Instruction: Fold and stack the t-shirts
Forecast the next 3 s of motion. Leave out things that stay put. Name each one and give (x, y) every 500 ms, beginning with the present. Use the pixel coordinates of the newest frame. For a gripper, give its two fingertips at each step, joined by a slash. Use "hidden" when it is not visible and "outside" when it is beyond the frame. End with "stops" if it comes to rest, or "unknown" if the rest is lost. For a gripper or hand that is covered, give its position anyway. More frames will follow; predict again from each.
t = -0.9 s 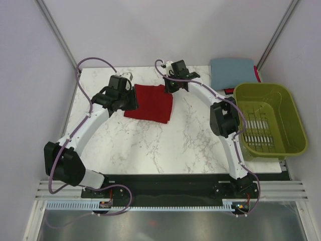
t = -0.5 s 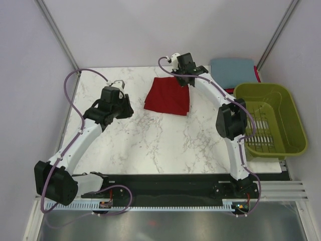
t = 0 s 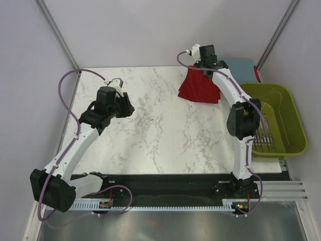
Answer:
folded red t-shirt: (201, 86) (215, 78) (223, 74) (229, 72) stops
robot's left gripper: (129, 109)/(134, 108) (132, 110)/(136, 110) (134, 111)/(138, 111) (135, 111)/(140, 111) (134, 111)/(139, 110) (137, 106)/(148, 109) (130, 115)/(143, 121)
robot's right gripper: (209, 69)/(209, 69) (226, 59)/(226, 59) (237, 57)/(237, 57) (247, 50)/(248, 49) (247, 46)/(260, 38) (197, 70)/(215, 69) (199, 111)/(212, 113)

